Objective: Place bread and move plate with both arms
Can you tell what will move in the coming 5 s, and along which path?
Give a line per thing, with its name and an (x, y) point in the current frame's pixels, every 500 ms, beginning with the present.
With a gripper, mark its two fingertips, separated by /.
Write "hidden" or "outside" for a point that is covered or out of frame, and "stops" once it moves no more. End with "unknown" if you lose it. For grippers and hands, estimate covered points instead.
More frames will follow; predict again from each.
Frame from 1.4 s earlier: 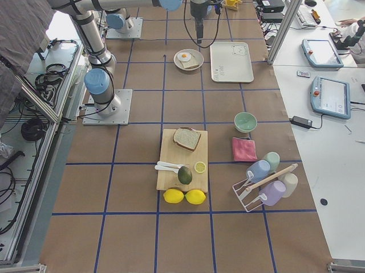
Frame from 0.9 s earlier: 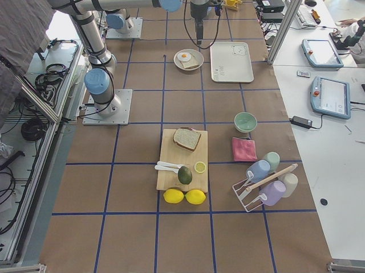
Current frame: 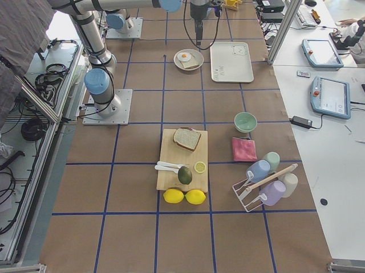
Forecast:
robot's right gripper: (198, 33)/(199, 45) (198, 33)/(198, 45) (197, 33)/(198, 45) (197, 34)/(198, 45) (198, 36)/(199, 47) (200, 65)/(200, 78) (192, 105)/(188, 118) (188, 121)/(185, 133) (188, 125)/(185, 137) (187, 127)/(184, 137) (184, 130)/(183, 136)

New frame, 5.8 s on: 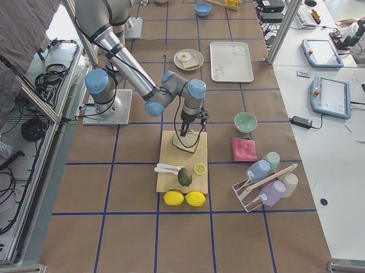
loose bread slice with brown crust: (186, 141) (186, 141) (185, 141) (185, 141) (185, 141) (185, 141) (185, 141) (185, 142) (186, 138) (188, 132) (195, 96)
robot's right gripper: (183, 133)/(183, 133) (184, 132)/(184, 132) (183, 127)/(183, 128) (183, 125)/(183, 125) (185, 126)/(184, 130) (186, 128)/(185, 132) (185, 130)/(184, 133) (184, 133)/(183, 135) (184, 134)/(184, 134) (186, 124)/(186, 124) (193, 88)/(193, 88)

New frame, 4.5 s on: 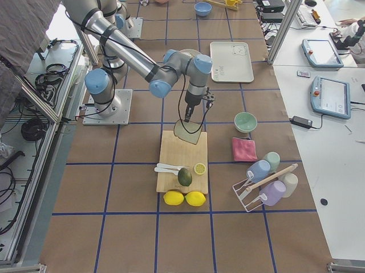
loose bread slice with brown crust: (188, 131) (195, 92) (192, 61) (188, 53) (188, 55) (189, 57) stops
robot's left gripper: outside outside outside outside outside outside outside outside outside outside (186, 17)/(189, 23)
robot's right gripper: (187, 122)/(187, 122) (194, 84)/(194, 84) (190, 48)/(190, 48) (185, 43)/(185, 43) (186, 46)/(186, 46) (186, 49)/(186, 49) (185, 51)/(185, 51) (183, 49)/(183, 51) (194, 42)/(195, 50) (207, 44)/(209, 54) (204, 31)/(206, 42)

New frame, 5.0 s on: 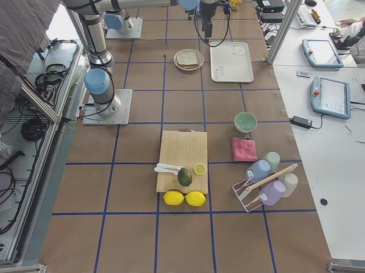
loose bread slice with brown crust: (187, 59) (187, 59) (187, 59) (187, 56) (187, 54) (188, 55) (196, 55) (209, 53) (223, 51) (225, 55) (228, 58)
round cream plate: (189, 60) (189, 60) (189, 60) (188, 59) (187, 58) (188, 58) (197, 57) (210, 54) (224, 52) (227, 56) (229, 59)
robot's left gripper: (186, 15)/(189, 22) (186, 37)/(188, 44) (183, 46)/(184, 52) (182, 48)/(183, 53) (183, 51)/(183, 51) (184, 49)/(185, 49) (190, 42)/(190, 43) (203, 39)/(203, 39) (217, 43)/(217, 43) (222, 47)/(222, 47) (223, 43)/(225, 44)

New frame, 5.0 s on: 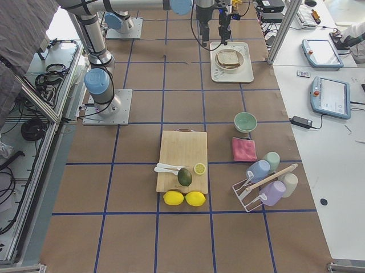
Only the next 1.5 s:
robot's left gripper: (223, 44)/(225, 45) (215, 22)/(220, 26) outside/(198, 4) outside

